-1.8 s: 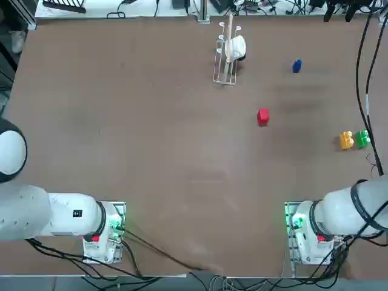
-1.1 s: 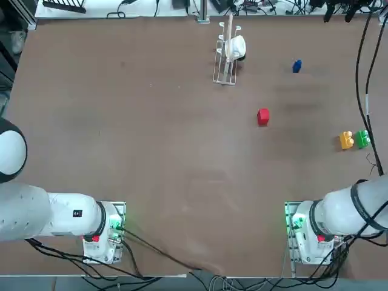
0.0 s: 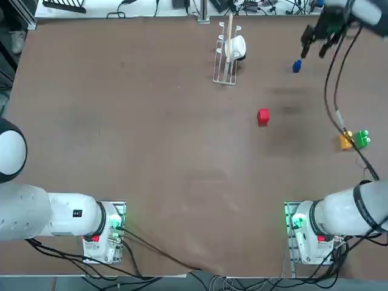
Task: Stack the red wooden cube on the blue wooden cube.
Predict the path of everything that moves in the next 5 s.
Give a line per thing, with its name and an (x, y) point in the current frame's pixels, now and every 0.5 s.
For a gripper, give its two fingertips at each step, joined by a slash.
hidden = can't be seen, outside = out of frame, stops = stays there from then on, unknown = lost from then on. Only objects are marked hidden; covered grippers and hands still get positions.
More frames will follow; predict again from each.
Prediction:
red wooden cube: (263, 116) (263, 116) (263, 116) (263, 116) (263, 116) (263, 116) (263, 116) (262, 116) (263, 113) (267, 103) (283, 85)
right gripper: (303, 58)/(321, 57) (285, 92)/(302, 92) (269, 110)/(285, 110) (264, 113)/(279, 113) (259, 117)/(273, 118) (257, 119)/(270, 119) (257, 119)/(269, 119) (256, 118)/(268, 119) (257, 114)/(268, 115) (261, 104)/(273, 105) (276, 87)/(288, 87)

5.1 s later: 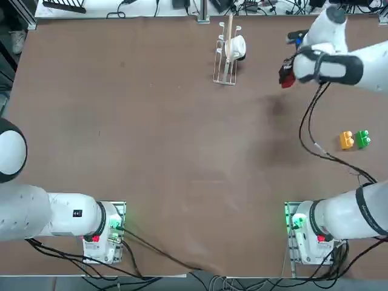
red wooden cube: (288, 80) (301, 72) (310, 63) (310, 55) (307, 52) (304, 53) (304, 55) (304, 58) stops
right gripper: (281, 82)/(293, 83) (294, 73)/(307, 74) (303, 64)/(315, 65) (303, 57)/(315, 59) (300, 54)/(312, 56) (298, 56)/(309, 57) (297, 58)/(309, 59) (297, 60)/(309, 61) stops

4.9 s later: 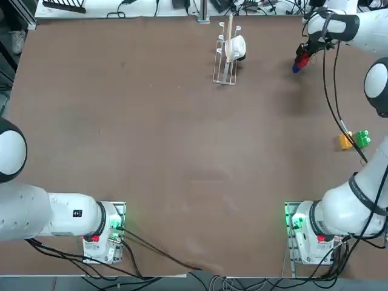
right gripper: (296, 61)/(307, 62) (296, 61)/(308, 62) (296, 61)/(308, 62) (296, 61)/(308, 62) (296, 61)/(308, 62) (296, 61)/(308, 62) (295, 61)/(308, 62) (295, 61)/(308, 61) (295, 58)/(310, 56) (306, 45)/(322, 42) (317, 32)/(335, 28)

